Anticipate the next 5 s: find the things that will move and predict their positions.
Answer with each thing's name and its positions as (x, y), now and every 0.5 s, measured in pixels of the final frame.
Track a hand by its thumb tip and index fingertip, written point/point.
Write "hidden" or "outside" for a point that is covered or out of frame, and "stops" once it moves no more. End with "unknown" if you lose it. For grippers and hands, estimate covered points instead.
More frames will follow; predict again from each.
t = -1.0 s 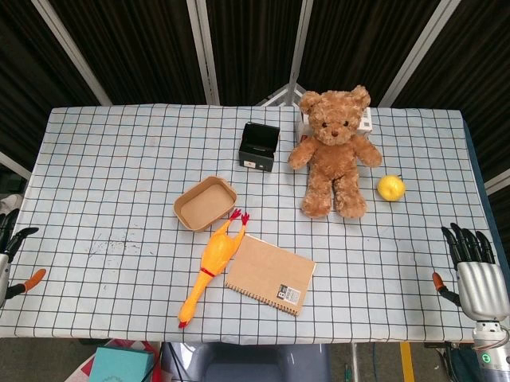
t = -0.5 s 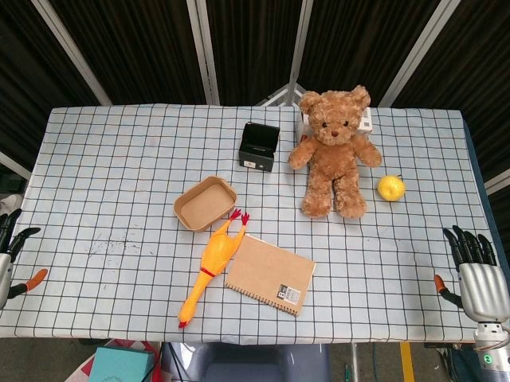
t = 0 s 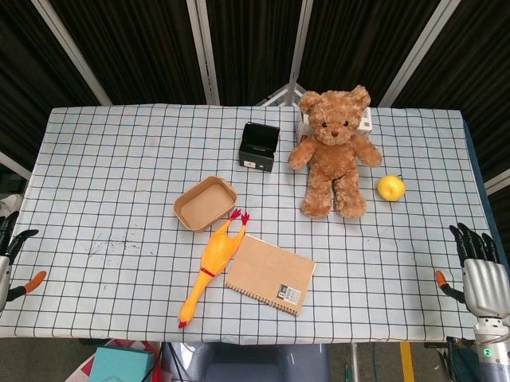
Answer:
left robot hand: (45, 273)/(38, 232) (42, 270)/(34, 229) (36, 268)/(26, 227) (27, 266)/(15, 225) (24, 266)/(11, 224) stops
right robot hand: (437, 271)/(450, 226) (407, 231)/(422, 188) (389, 200)/(405, 159) (374, 182)/(389, 144) (363, 172)/(377, 140) (360, 170)/(369, 143) (363, 163)/(372, 149) (359, 167)/(369, 153) (363, 169)/(373, 154) stops

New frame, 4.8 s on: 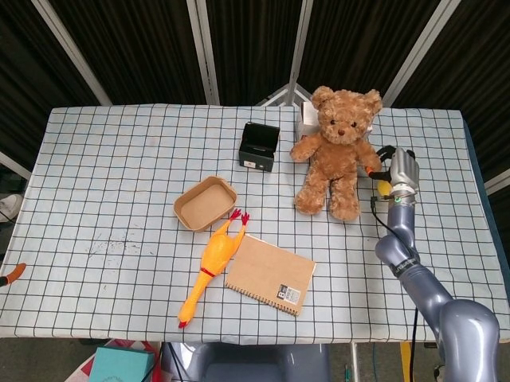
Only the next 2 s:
right robot hand: (367, 168)/(376, 154) (368, 169)/(377, 154) (366, 177)/(386, 135) (375, 181)/(395, 137) (410, 220)/(438, 169)

